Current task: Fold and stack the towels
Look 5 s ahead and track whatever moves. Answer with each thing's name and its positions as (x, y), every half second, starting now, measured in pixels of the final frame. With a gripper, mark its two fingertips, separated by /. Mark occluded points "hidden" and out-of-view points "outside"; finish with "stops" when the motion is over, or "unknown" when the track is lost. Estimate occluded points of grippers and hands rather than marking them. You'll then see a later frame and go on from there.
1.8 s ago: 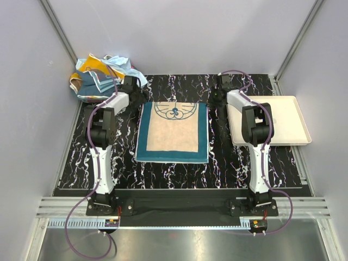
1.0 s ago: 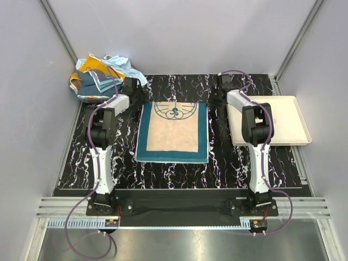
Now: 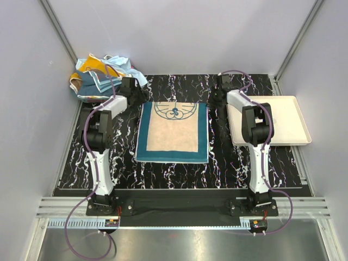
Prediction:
teal and beige cartoon towel: (172, 132) (172, 132) (172, 132) (172, 132) (173, 129) (173, 127) (173, 132) (173, 137) (172, 138) stops
robot's left gripper: (140, 103)/(146, 101) (141, 106)/(146, 104) (142, 104)/(146, 103) (144, 103)/(144, 103) (144, 101)/(144, 101) (143, 94)/(143, 94) (140, 106)/(140, 106) (136, 126)/(136, 126) (135, 126)/(135, 126) (134, 132)/(134, 132) (133, 136)/(133, 136)
robot's right gripper: (207, 106)/(207, 106) (207, 106)/(207, 106) (207, 106)/(207, 106) (207, 106)/(207, 106) (208, 105)/(208, 105) (210, 99)/(210, 99) (212, 112)/(212, 112) (209, 130)/(209, 130) (208, 134)/(208, 134) (209, 139)/(209, 139) (209, 144)/(209, 144)

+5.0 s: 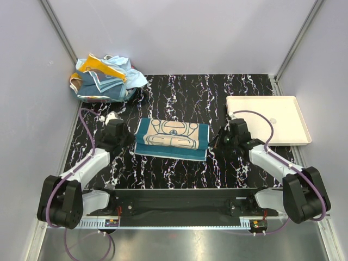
teal and beige cartoon towel: (172, 140) (172, 140) (172, 141) (172, 141) (172, 142) (172, 142) (172, 142) (172, 142) (172, 142) (176, 144) (185, 142)
robot's left gripper: (133, 136)/(133, 136) (134, 142)/(134, 142) (133, 142)/(133, 142) (132, 143)/(132, 143) (128, 143)/(133, 140) (140, 141)/(147, 138) (144, 149)/(149, 147) (145, 147)/(150, 145) (180, 143)/(186, 142) (187, 153)/(192, 153) (187, 147)/(193, 147)
robot's right gripper: (209, 145)/(209, 145) (209, 148)/(209, 148) (209, 149)/(209, 149) (209, 149)/(209, 149) (209, 150)/(215, 152) (207, 150)/(212, 152) (208, 157)/(209, 157) (206, 143)/(213, 145) (206, 139)/(214, 142) (202, 141)/(209, 144) (212, 141)/(212, 141)

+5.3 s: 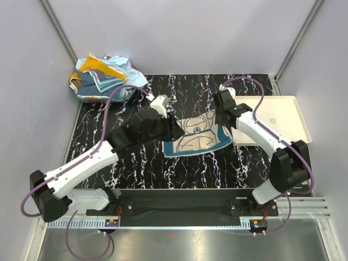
teal and beige cartoon towel: (197, 136) (227, 124) (242, 120) (252, 118) (262, 116) (265, 116) stops
robot's left gripper: (178, 132)/(184, 132) (162, 149)/(168, 151) (152, 151)/(158, 153) (148, 151)/(155, 154) (146, 150)/(154, 152) (146, 150)/(154, 152) (141, 146)/(150, 147) (121, 95)/(129, 89) (108, 89)/(115, 82) (97, 90)/(103, 83) (99, 91)/(103, 87)
robot's right gripper: (221, 122)/(221, 122) (259, 112)/(259, 112) (276, 113)/(276, 113) (283, 110)/(283, 110) (291, 111)/(291, 111) (286, 111)/(302, 109) (260, 82)/(278, 89) (208, 117)/(225, 120) (202, 124)/(218, 126) stops

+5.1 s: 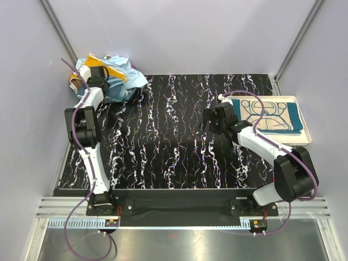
blue HELLO tiger towel: (101, 86) (101, 86) (101, 86) (101, 86) (101, 86) (102, 86) (102, 86) (120, 86) (165, 99) (175, 122) (172, 131)
robot's left gripper: (99, 91)/(103, 87) (104, 88)/(104, 88) (98, 95)/(103, 89) (100, 89)/(101, 88) (98, 92)/(103, 85) (102, 90)/(102, 89) (106, 87)/(106, 87) (125, 81)/(125, 81) (157, 65)/(157, 65) (159, 130)/(159, 130) (157, 156)/(157, 156)
robot's right gripper: (201, 127)/(217, 129) (200, 127)/(216, 129) (200, 128)/(216, 130) (200, 128)/(216, 131) (200, 128)/(216, 131) (200, 129)/(216, 131) (200, 128)/(216, 130) (201, 121)/(217, 124) (202, 119)/(218, 122) (203, 125)/(219, 128) (187, 136)/(198, 138)

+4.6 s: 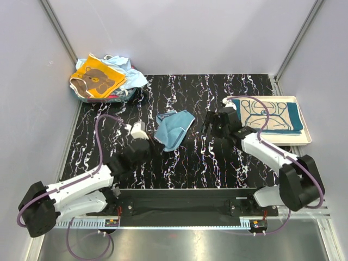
blue HELLO tiger towel: (173, 128) (172, 133) (171, 134) (171, 134) (170, 134) (169, 134) (168, 135) (169, 134) (174, 124) (176, 115) (182, 113)
robot's left gripper: (163, 144)/(163, 144) (155, 156)/(155, 156) (153, 157)/(153, 157) (153, 158)/(153, 158) (153, 158)/(153, 158) (148, 157)/(148, 157) (148, 156)/(148, 156) (148, 153)/(148, 153) (154, 130)/(154, 130) (156, 94)/(156, 94) (150, 79)/(150, 79)
robot's right gripper: (201, 129)/(216, 132) (185, 137)/(193, 138) (180, 140)/(186, 140) (183, 141)/(184, 141) (184, 139)/(188, 139) (179, 142)/(185, 141) (182, 142)/(182, 141) (186, 142)/(186, 142) (190, 114)/(190, 114) (201, 77)/(201, 77) (216, 63)/(216, 63)

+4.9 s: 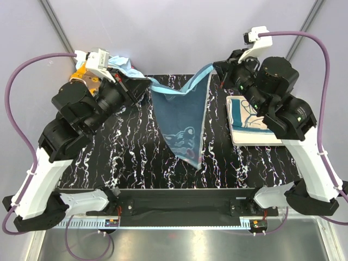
blue HELLO tiger towel: (182, 113) (182, 114) (183, 116) (183, 116) (181, 115) (182, 117) (182, 121) (182, 123) stops
robot's left gripper: (150, 79)/(150, 79) (152, 82)/(152, 82) (152, 85)/(152, 85) (151, 66)/(151, 66) (158, 76)/(158, 76) (161, 76)/(161, 76) (160, 95)/(160, 95) (155, 115)/(161, 110) (154, 129)/(160, 127) (158, 136)/(164, 135) (162, 137)/(163, 137)
robot's right gripper: (215, 62)/(215, 62) (221, 69)/(221, 69) (227, 65)/(227, 65) (213, 57)/(213, 57) (206, 77)/(206, 77) (210, 77)/(210, 77) (208, 96)/(208, 96) (205, 111)/(205, 111) (206, 113)/(209, 114) (206, 110)/(209, 111) (207, 108)/(209, 109)

